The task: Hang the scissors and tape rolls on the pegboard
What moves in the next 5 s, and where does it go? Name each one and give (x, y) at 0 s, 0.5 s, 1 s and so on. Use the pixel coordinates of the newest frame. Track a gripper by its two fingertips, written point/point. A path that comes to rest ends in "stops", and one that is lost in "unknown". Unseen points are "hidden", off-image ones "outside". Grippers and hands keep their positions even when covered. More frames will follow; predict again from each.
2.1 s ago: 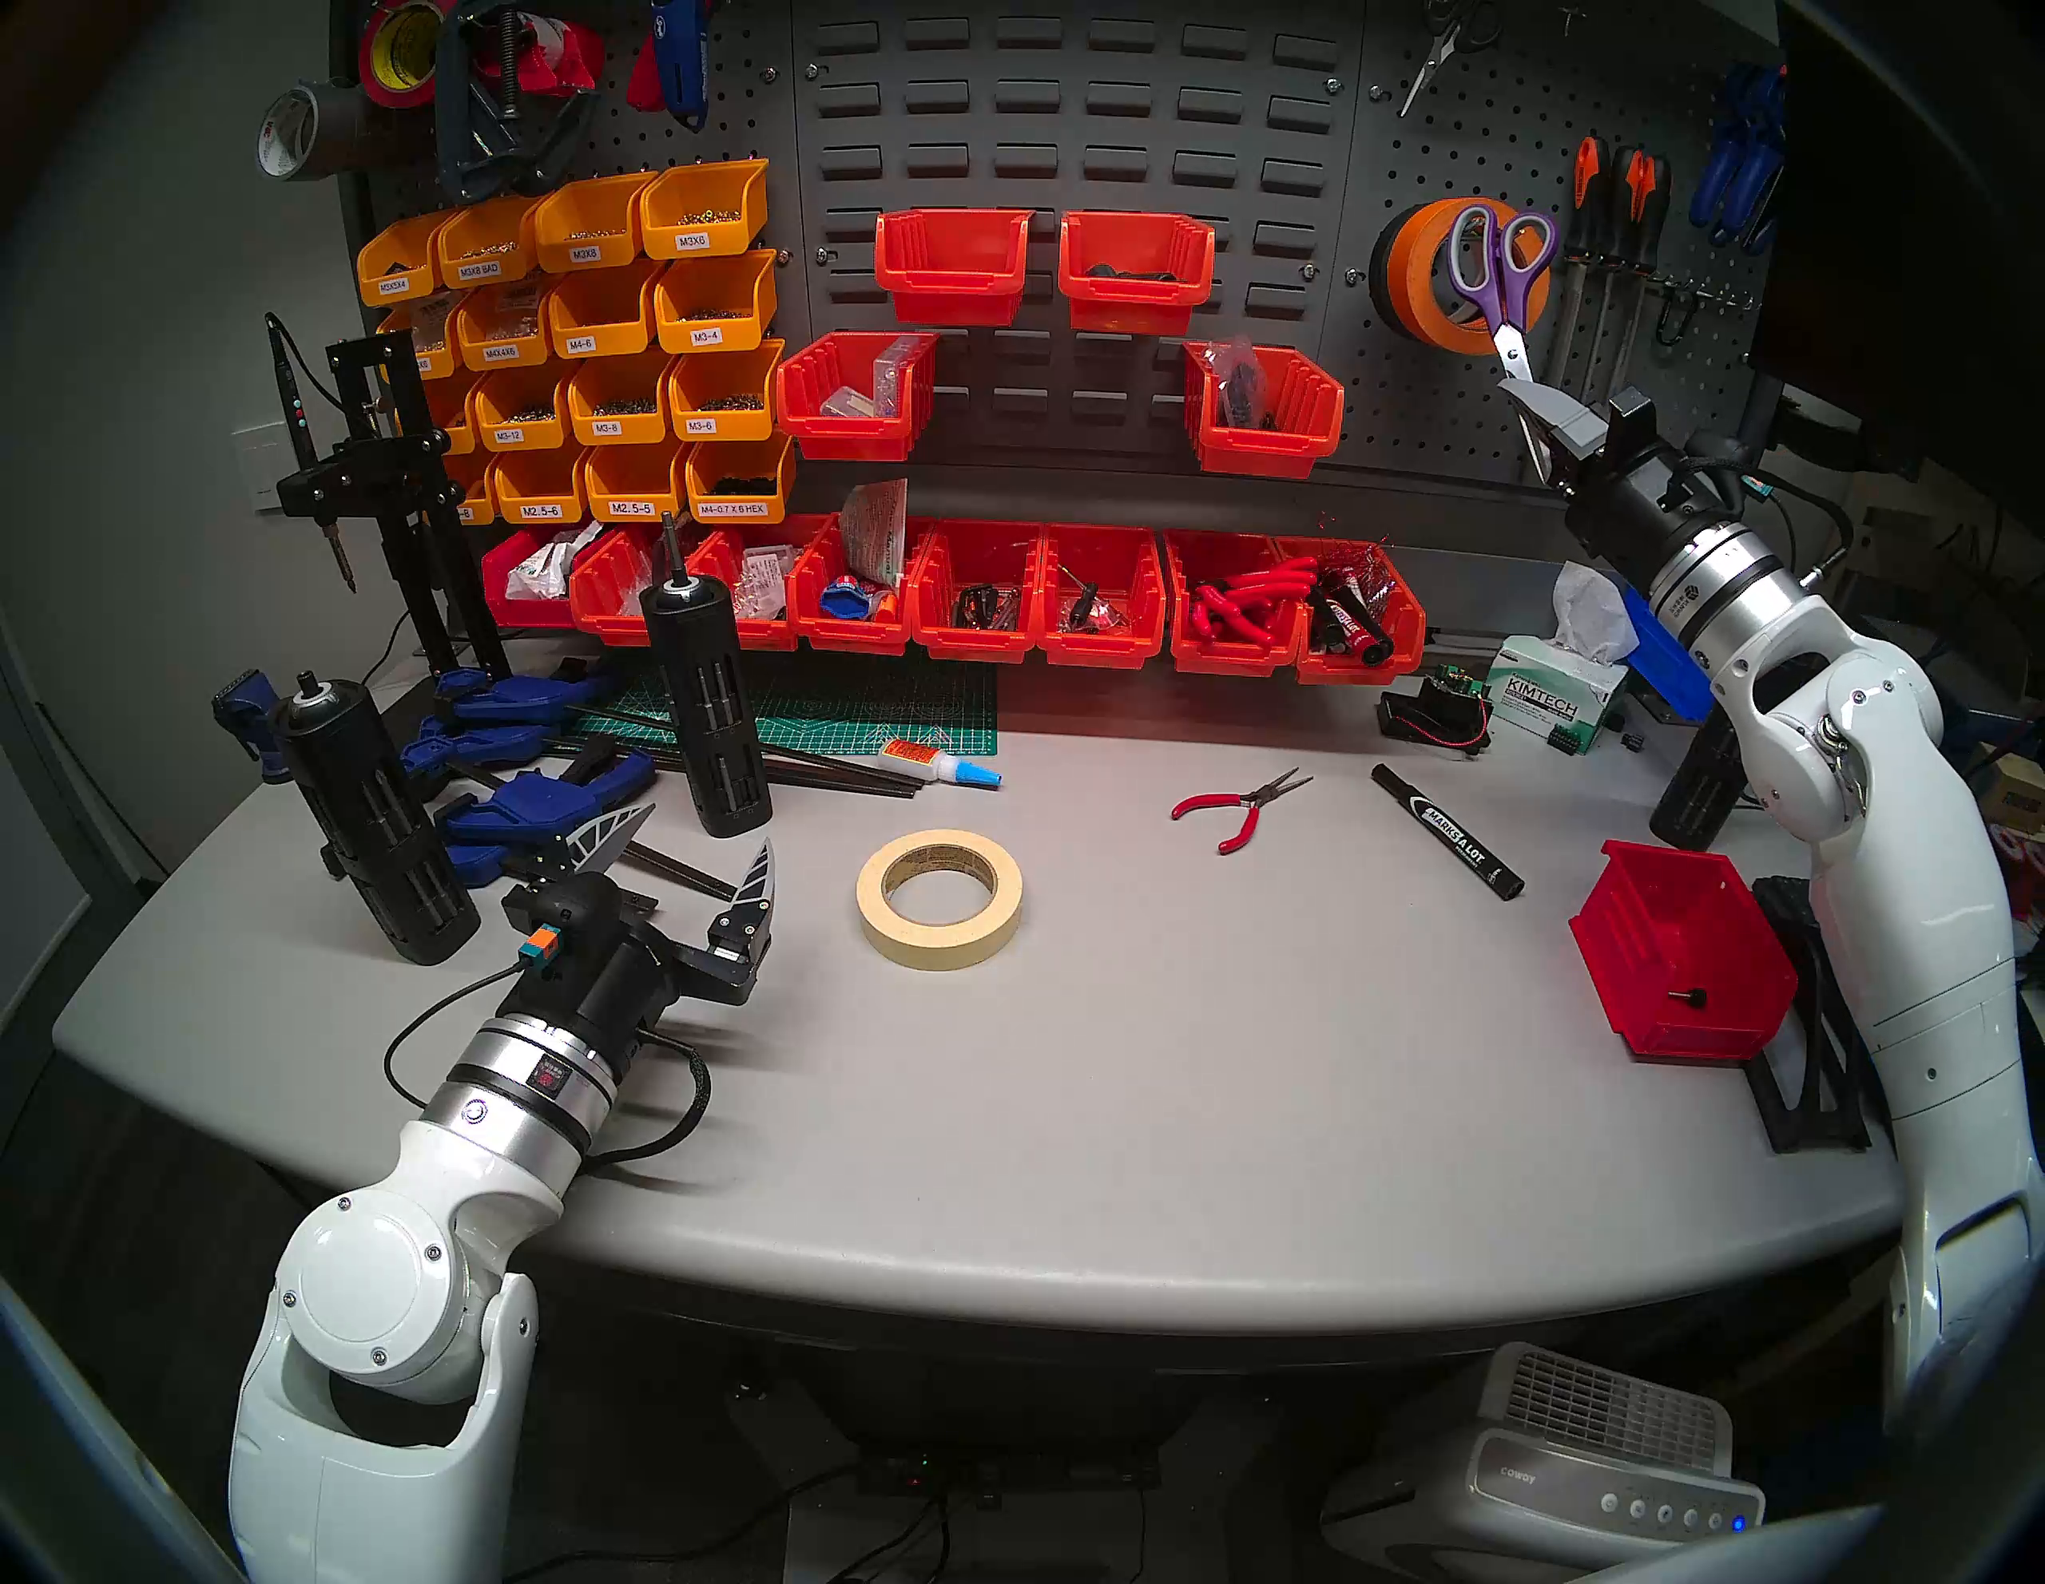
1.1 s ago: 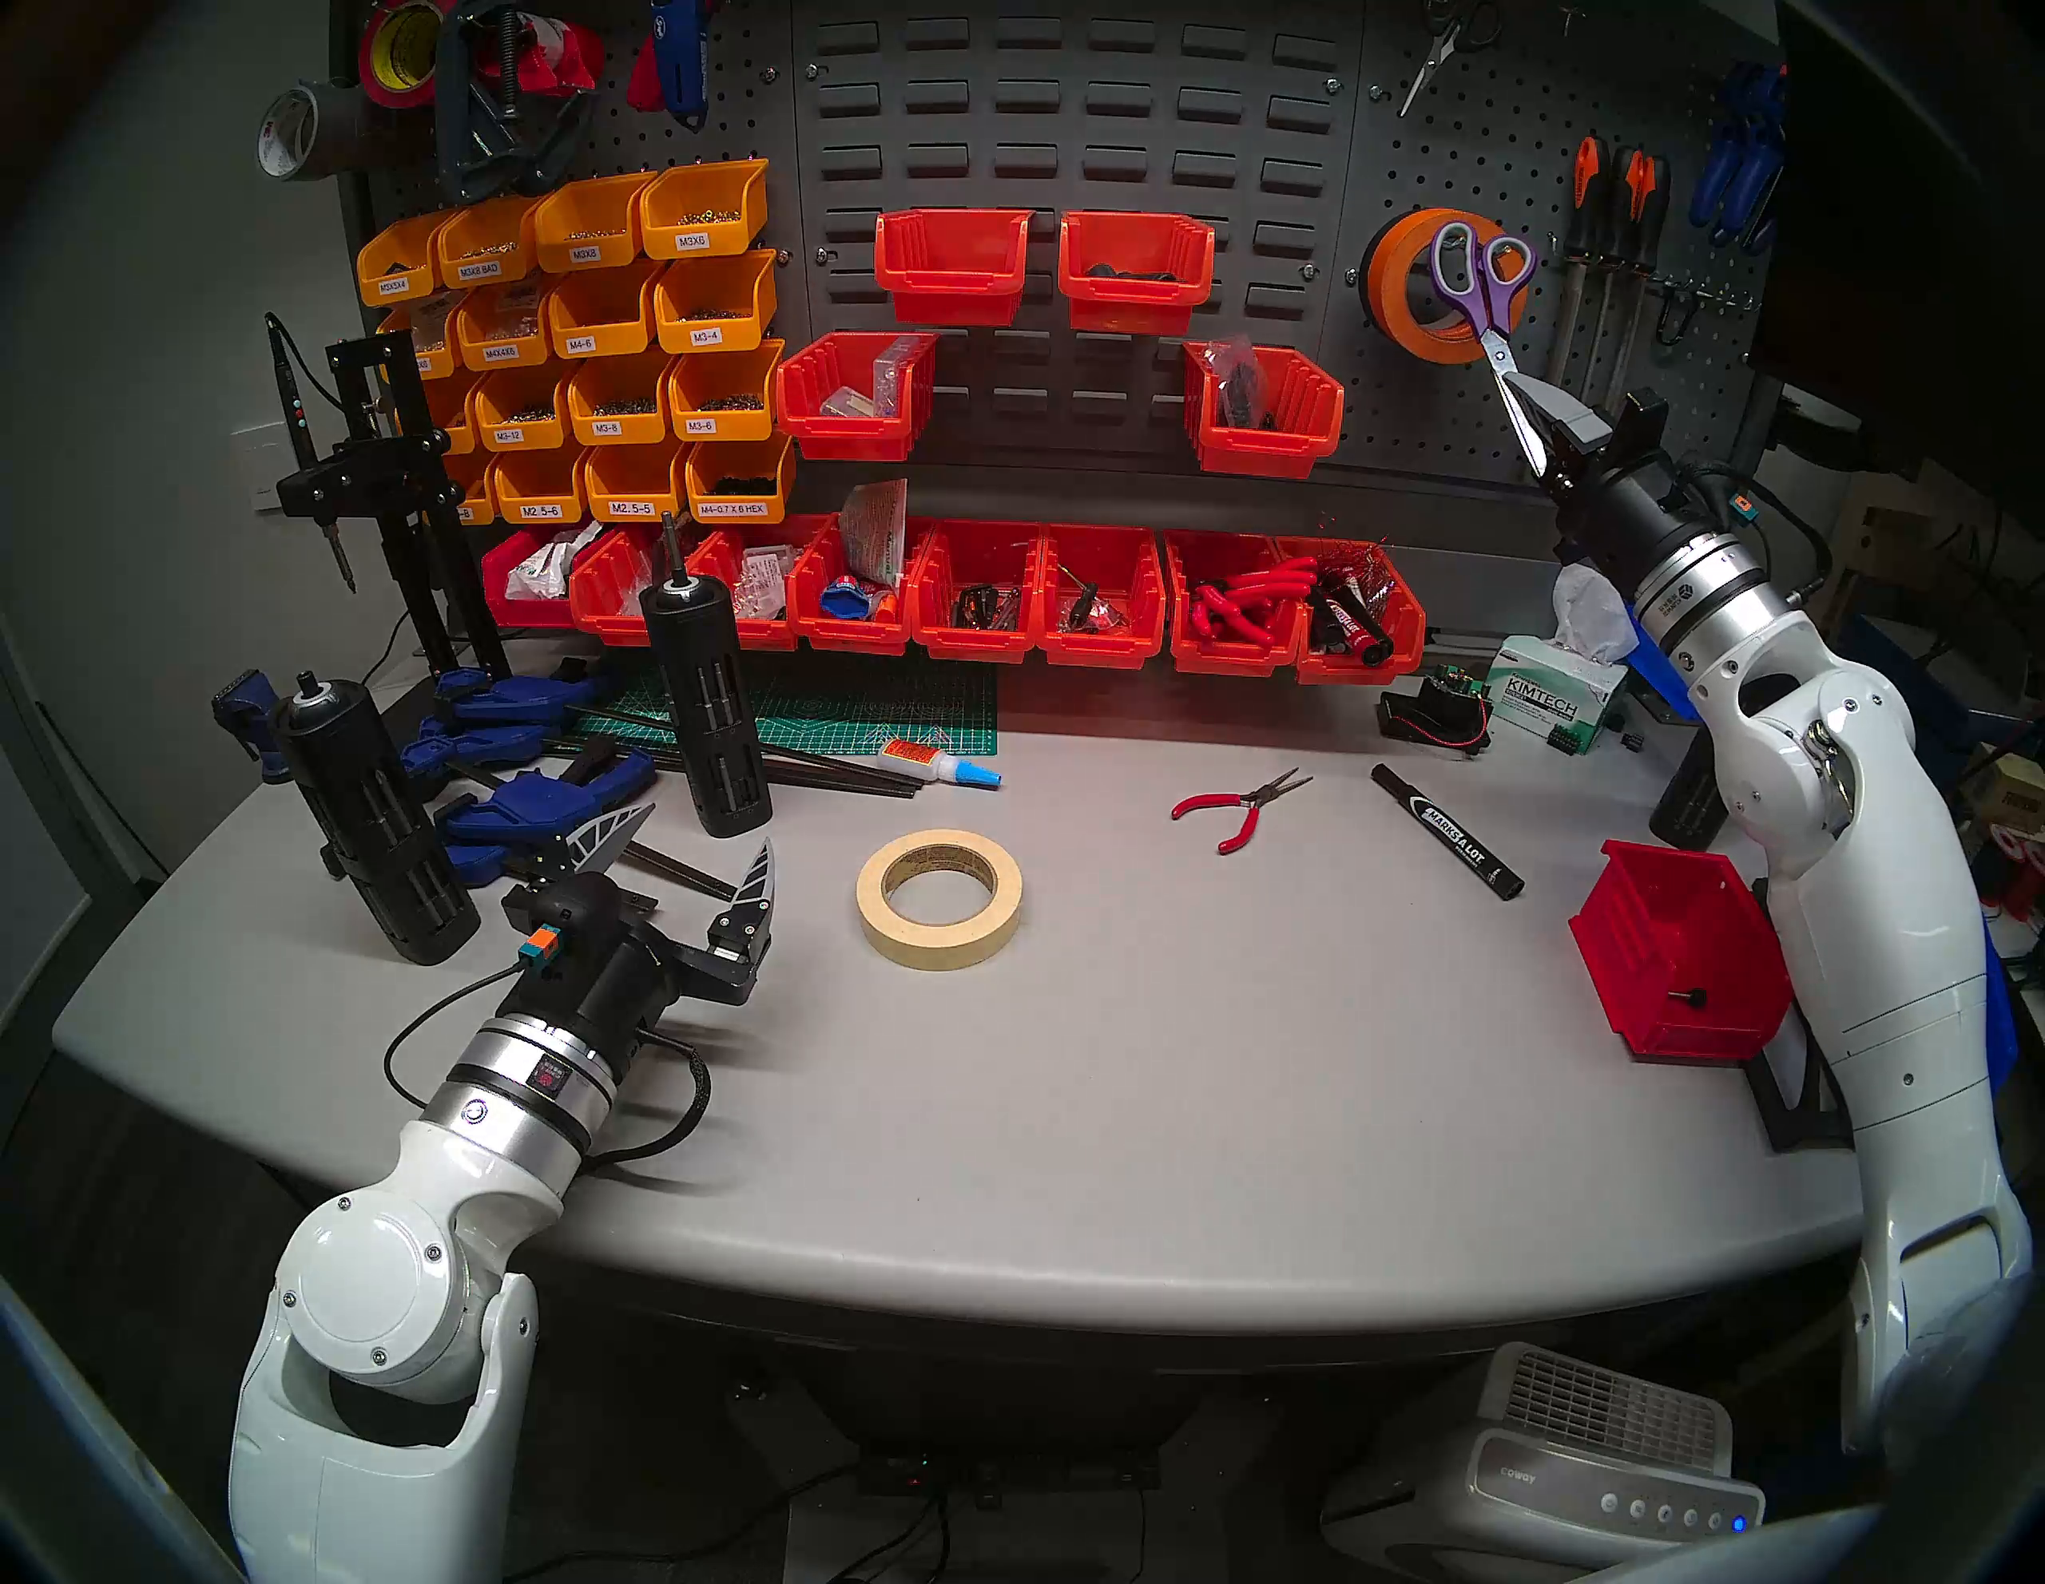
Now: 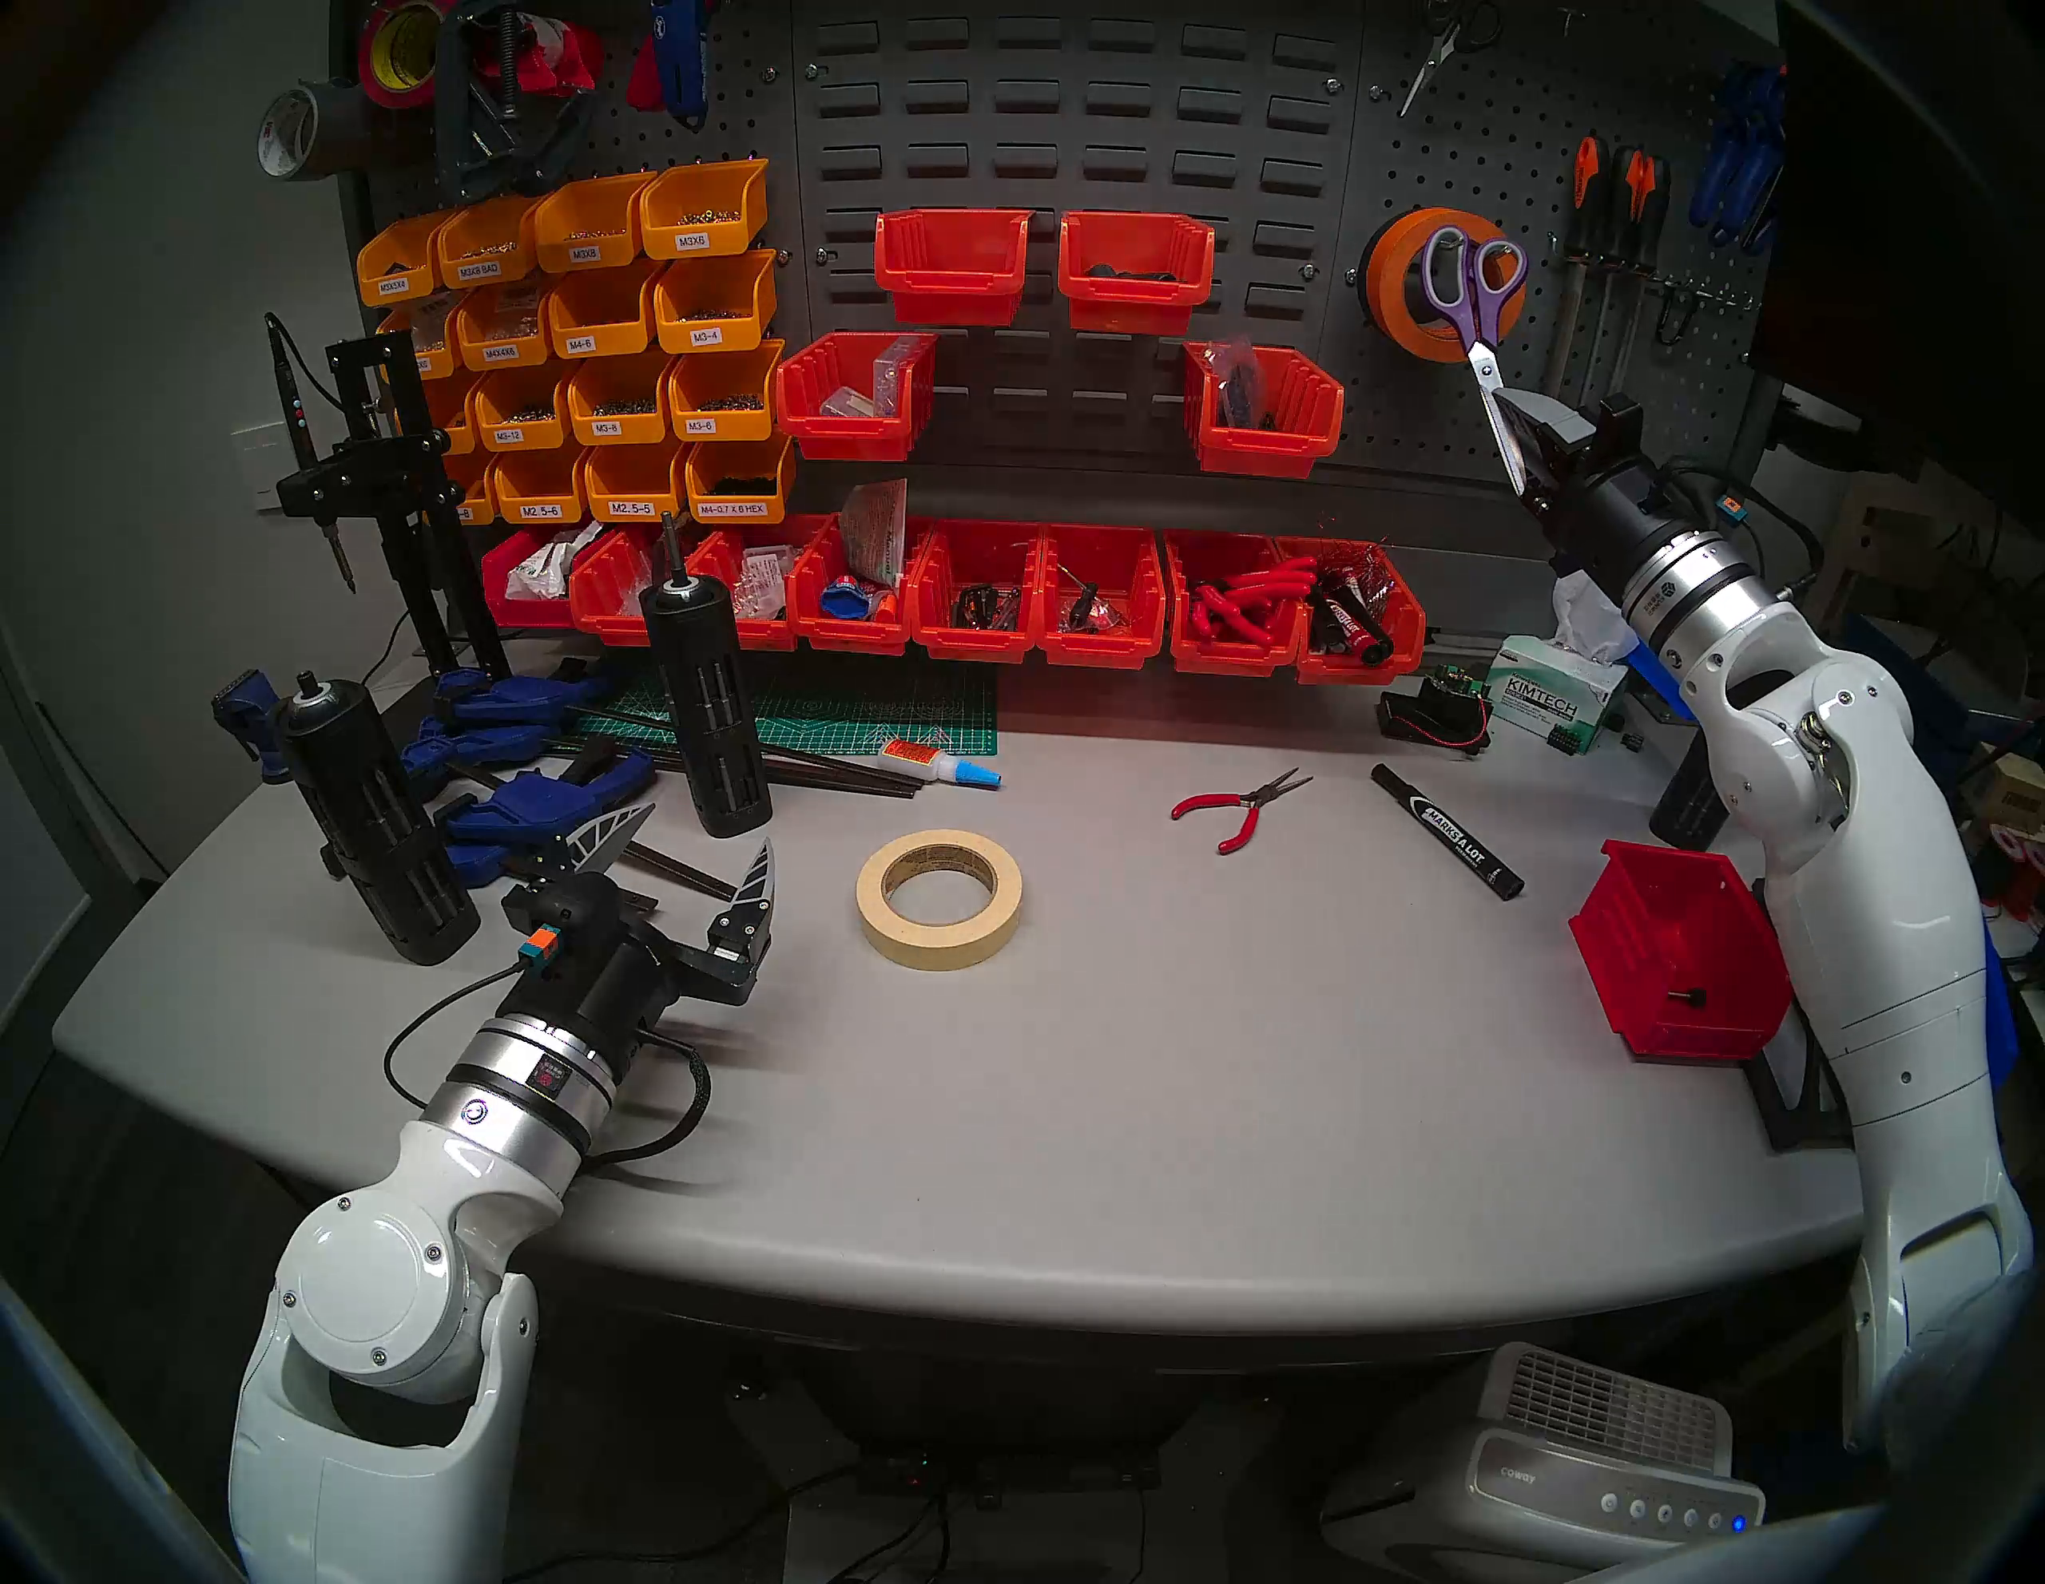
robot's right gripper: (1538, 445)/(1541, 433) (1535, 467)/(1543, 433) (1523, 488)/(1536, 428) (1475, 465)/(1473, 394) (1473, 430)/(1444, 377) (1460, 431)/(1400, 418) (1536, 483)/(1448, 493) (1558, 566)/(1474, 576) (1560, 639)/(1476, 657) (1563, 664)/(1475, 699) (1570, 670)/(1479, 713)

